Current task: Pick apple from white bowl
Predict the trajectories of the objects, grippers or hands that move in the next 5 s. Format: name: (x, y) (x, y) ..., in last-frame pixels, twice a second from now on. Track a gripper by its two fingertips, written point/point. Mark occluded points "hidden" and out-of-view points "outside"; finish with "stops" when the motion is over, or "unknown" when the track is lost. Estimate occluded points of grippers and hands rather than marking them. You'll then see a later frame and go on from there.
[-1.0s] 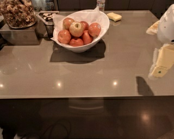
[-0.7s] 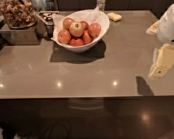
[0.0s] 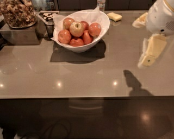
robot gripper: (141, 67)/(134, 25) (121, 54)/(111, 18) (113, 49)/(102, 15) (109, 45)/(99, 11) (105, 39)/(95, 6) (102, 38)/(94, 6) (93, 34)/(89, 4) (93, 33)/(89, 6) (89, 29)/(87, 14) (85, 32)/(82, 14) (81, 34)/(77, 14)

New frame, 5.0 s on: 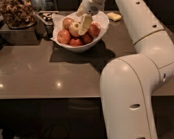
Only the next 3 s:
robot gripper: (81, 34)/(77, 14) (82, 35)/(79, 13) (80, 33)/(78, 16) (79, 35)/(77, 19) (77, 37)/(75, 22) stops

